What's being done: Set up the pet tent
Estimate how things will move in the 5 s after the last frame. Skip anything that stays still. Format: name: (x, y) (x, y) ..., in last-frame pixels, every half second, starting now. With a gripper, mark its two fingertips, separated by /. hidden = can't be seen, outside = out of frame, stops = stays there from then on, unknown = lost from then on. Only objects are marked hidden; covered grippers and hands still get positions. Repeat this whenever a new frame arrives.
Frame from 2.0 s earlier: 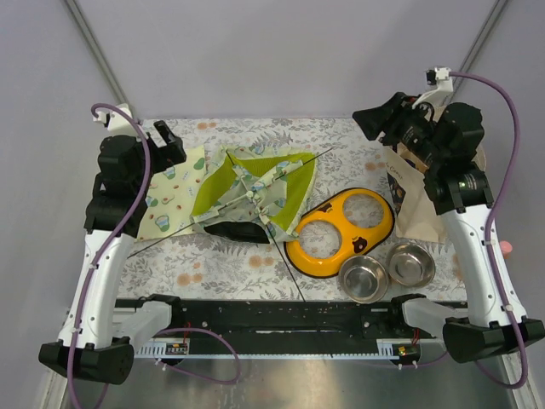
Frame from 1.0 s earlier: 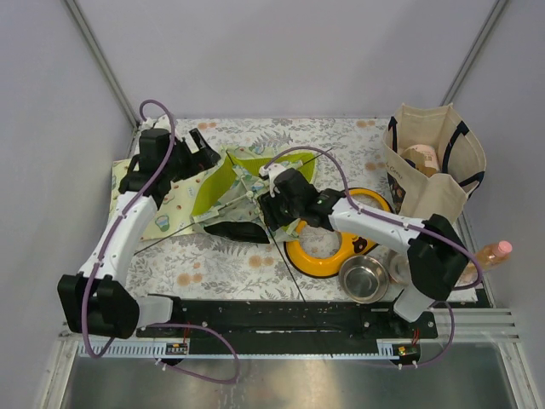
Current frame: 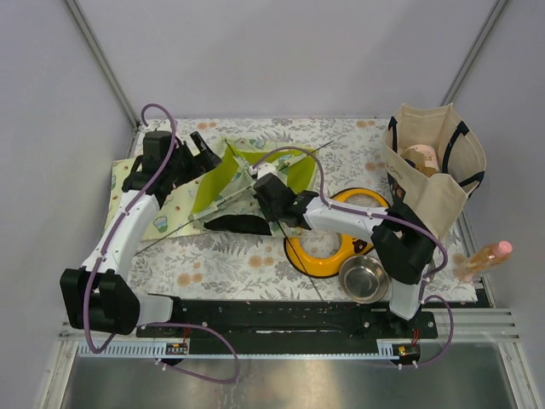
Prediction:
green patterned fabric pet tent with black poles: (252, 187) (260, 164) (262, 170) (265, 176) (255, 167) (245, 157) (265, 160) (264, 156) (270, 152) (269, 149) (269, 146)
robot's left gripper: (196, 172)/(219, 159) (191, 168)/(215, 156) (191, 169)/(215, 157) (206, 179)/(229, 169) (214, 186)/(236, 177) (210, 185)/(233, 175) (199, 179)/(224, 169) (214, 181)/(236, 171) (242, 187)/(259, 177) (254, 180)/(262, 174) (264, 171)/(264, 171)
robot's right gripper: (269, 210)/(269, 210) (265, 192)/(265, 192) (260, 199)/(287, 195) (277, 258)/(294, 249) (275, 269)/(278, 268) (266, 238)/(266, 238) (273, 238)/(273, 238) (259, 227)/(259, 227) (259, 216)/(259, 216) (253, 201)/(253, 201) (252, 199)/(254, 200)

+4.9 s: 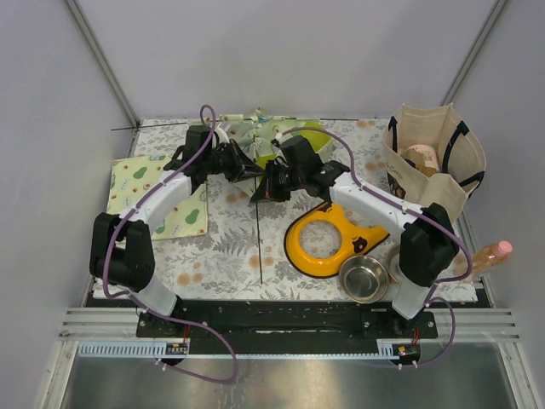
green patterned fabric pet tent with black poles: (268, 147) (273, 143) (276, 140) (277, 139) (272, 140) (269, 137) (266, 133) (264, 130) (262, 130) stops
robot's left gripper: (264, 171)/(264, 171) (274, 163)/(274, 163) (276, 154)/(276, 154) (276, 152)/(276, 152) (271, 150)/(275, 144) (252, 156)/(267, 143) (226, 159)/(246, 152) (245, 171)/(265, 172) (247, 168)/(269, 169) (255, 169)/(260, 169) (259, 170)/(259, 170)
robot's right gripper: (253, 200)/(253, 200) (256, 203)/(269, 204) (273, 231)/(281, 230) (270, 242)/(271, 241) (270, 243)/(270, 243) (268, 234)/(268, 234) (262, 223)/(262, 223) (261, 222)/(261, 222) (256, 218)/(256, 218) (255, 216)/(255, 216) (253, 211)/(253, 211)

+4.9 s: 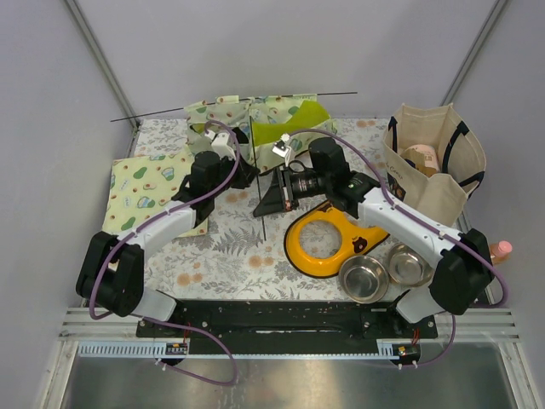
green patterned fabric pet tent with black poles: (260, 131) (260, 119) (260, 114) (263, 107) (265, 104) (267, 102) (271, 104) (275, 108) stops
robot's left gripper: (259, 170)/(259, 170) (258, 171)/(258, 171) (254, 171)/(254, 171) (254, 164)/(254, 164) (246, 159)/(246, 159) (252, 161)/(252, 161) (254, 164)/(254, 164) (256, 167)/(256, 167) stops
robot's right gripper: (254, 213)/(254, 213) (238, 183)/(238, 183) (240, 165)/(240, 165) (243, 143)/(243, 143) (244, 136)/(244, 136) (244, 141)/(244, 141) (245, 146)/(250, 147) (249, 154)/(257, 158) (250, 161)/(255, 163) (249, 162)/(249, 162) (250, 161)/(250, 161)

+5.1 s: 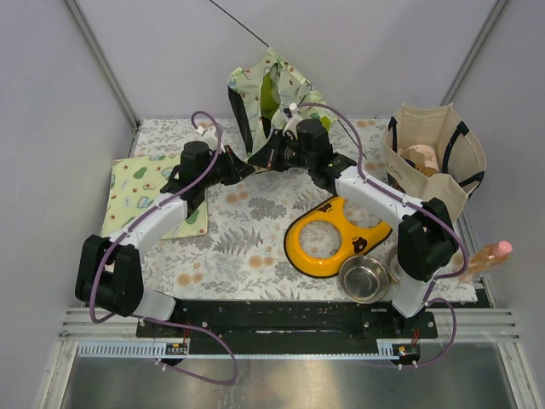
green patterned fabric pet tent with black poles: (276, 111) (273, 110) (277, 112) (279, 114) (282, 116) stops
robot's right gripper: (251, 160)/(251, 160) (251, 152)/(251, 152) (251, 148)/(251, 148) (255, 144)/(255, 144) (258, 140)/(258, 140) (261, 139)/(261, 139) (264, 139)/(264, 139) (266, 141)/(266, 141) stops

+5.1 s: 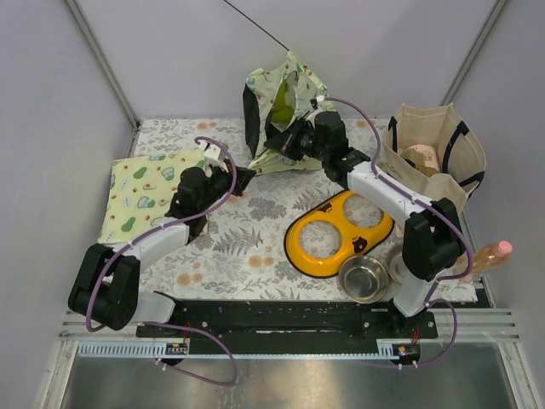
green patterned fabric pet tent with black poles: (285, 118) (285, 118) (285, 118) (285, 118) (284, 118) (282, 118) (283, 118) (285, 119) (284, 119) (279, 117) (276, 111)
robot's left gripper: (254, 171)/(254, 171) (254, 172)/(254, 172) (255, 172)/(255, 172) (256, 174)/(256, 174) (259, 177)/(259, 177) (258, 178)/(258, 178) (260, 178)/(260, 178) (260, 178)/(260, 178) (262, 180)/(262, 180) (262, 183)/(262, 183) (265, 189)/(267, 191)
robot's right gripper: (269, 142)/(269, 142) (269, 143)/(269, 143) (268, 144)/(268, 144) (265, 145)/(265, 145) (263, 150)/(263, 150) (263, 155)/(263, 155) (262, 152)/(262, 152) (261, 156)/(262, 156) (268, 148)/(268, 148) stops

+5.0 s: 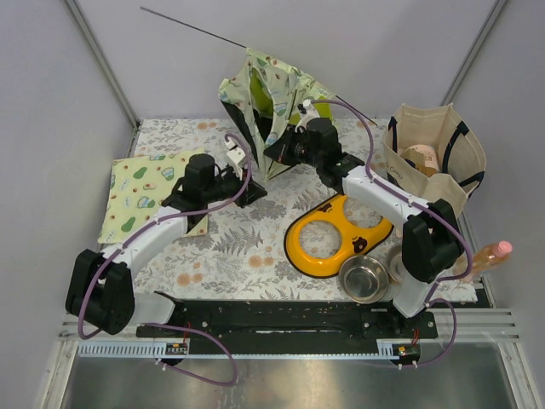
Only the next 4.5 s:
green patterned fabric pet tent with black poles: (276, 111) (273, 116) (261, 136) (262, 147) (265, 156) (261, 162) (255, 164) (244, 163) (243, 167) (250, 160)
robot's left gripper: (265, 189)/(267, 192) (247, 173)/(264, 185) (205, 149)/(233, 149) (199, 159)/(227, 155) (224, 166)/(247, 159) (238, 160)/(249, 154) (237, 147)/(237, 147) (212, 145)/(212, 146) (220, 157)/(220, 157) (230, 150)/(231, 150)
robot's right gripper: (266, 151)/(266, 151) (265, 161)/(265, 161) (250, 189)/(250, 189) (241, 203)/(256, 197) (256, 205)/(279, 197) (267, 201)/(289, 194) (286, 174)/(312, 168) (292, 176)/(316, 166) (287, 206)/(301, 197) (291, 222)/(291, 222)

